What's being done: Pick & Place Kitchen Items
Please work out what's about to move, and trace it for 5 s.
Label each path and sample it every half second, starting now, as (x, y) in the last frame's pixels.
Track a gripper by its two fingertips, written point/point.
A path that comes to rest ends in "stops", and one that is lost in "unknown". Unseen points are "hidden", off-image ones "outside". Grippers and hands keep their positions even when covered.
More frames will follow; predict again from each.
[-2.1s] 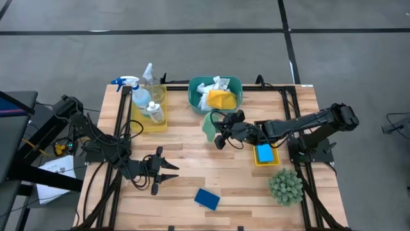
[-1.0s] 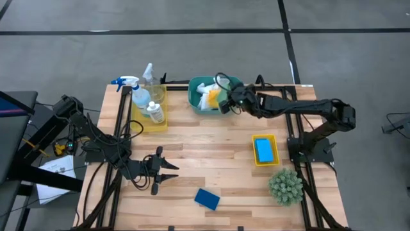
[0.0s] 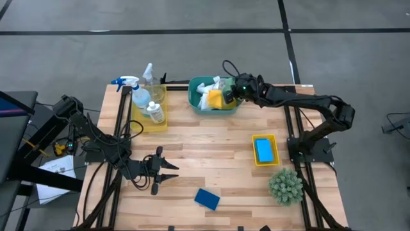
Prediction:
robot's right gripper: (231, 86)/(231, 86) (232, 89)/(232, 89) (225, 93)/(225, 93) (223, 92)/(223, 92) (220, 95)/(225, 92) (218, 92)/(225, 88) (216, 120)/(221, 112) (222, 162)/(227, 152) (219, 177)/(223, 168) (215, 179)/(219, 170) (210, 205)/(210, 195)

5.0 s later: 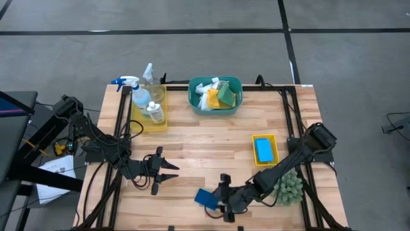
robot's right gripper: (210, 205)/(210, 195) (209, 203)/(209, 193) (208, 201)/(210, 191) (209, 197)/(211, 188) (209, 198)/(211, 189) (208, 199)/(210, 190) (207, 198)/(210, 190) (209, 197)/(210, 194) (208, 194)/(208, 194) (207, 191)/(207, 191) (209, 186)/(209, 186)

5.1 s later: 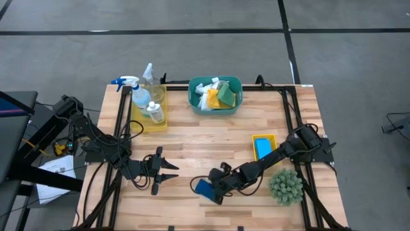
dark blue sponge: (207, 191) (208, 187) (215, 178) (213, 161) (205, 146) (213, 141) (224, 142) (236, 149) (247, 155) (257, 155) (262, 146)
robot's left gripper: (179, 169)/(179, 176) (179, 169)/(179, 176) (179, 169)/(179, 176) (180, 169)/(180, 175) (180, 168)/(180, 174) (176, 160)/(175, 165) (174, 148)/(174, 148) (168, 140)/(168, 140) (162, 136)/(162, 137) (162, 137)/(162, 138) (165, 139)/(165, 140)
robot's right gripper: (210, 185)/(210, 185) (210, 182)/(210, 182) (219, 173)/(219, 173) (219, 158)/(219, 158) (207, 140)/(207, 140) (219, 137)/(219, 137) (229, 140)/(230, 140) (241, 147)/(241, 147) (254, 153)/(254, 153) (262, 154)/(262, 154) (268, 143)/(268, 143)

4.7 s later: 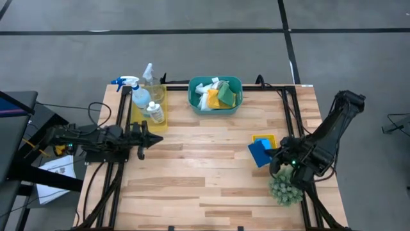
dark blue sponge: (259, 153) (263, 141) (263, 144) (261, 144) (259, 144) (257, 145) (254, 146) (251, 148) stops
robot's right gripper: (265, 151)/(265, 151) (269, 138)/(269, 138) (269, 141)/(269, 141) (269, 144)/(269, 144) (267, 143)/(267, 143) (262, 141)/(262, 141) (257, 142)/(257, 142) (255, 146)/(255, 146) (260, 147)/(260, 147) (257, 148)/(257, 148) (255, 147)/(255, 147)

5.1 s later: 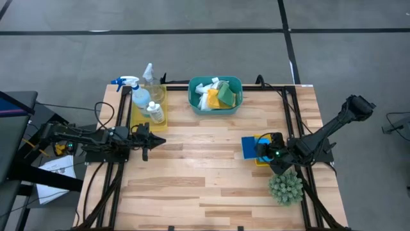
dark blue sponge: (250, 148) (251, 146) (252, 145) (252, 146) (249, 146) (243, 143) (240, 145) (239, 150) (240, 156) (245, 162) (249, 158)
robot's right gripper: (255, 147)/(255, 147) (256, 146)/(256, 146) (258, 145)/(258, 145) (258, 146)/(258, 146) (255, 145)/(255, 145) (249, 141)/(249, 141) (245, 140)/(245, 140) (243, 146)/(243, 146) (243, 152)/(243, 152) (248, 159)/(248, 159) (253, 154)/(253, 154)

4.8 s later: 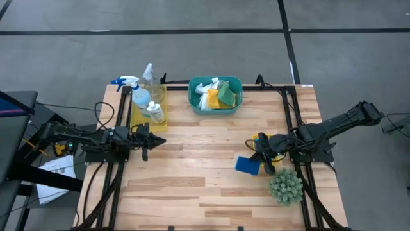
dark blue sponge: (247, 166) (250, 149) (251, 147) (251, 147) (251, 146) (256, 145) (261, 144) (261, 144) (261, 144) (254, 149) (244, 153)
robot's right gripper: (250, 160)/(250, 160) (254, 145)/(254, 145) (254, 145)/(254, 145) (253, 140)/(253, 140) (256, 143)/(256, 143) (263, 142)/(263, 142) (267, 141)/(267, 141) (268, 142)/(268, 142) (267, 142)/(267, 142) (260, 145)/(260, 145) (249, 150)/(249, 150)

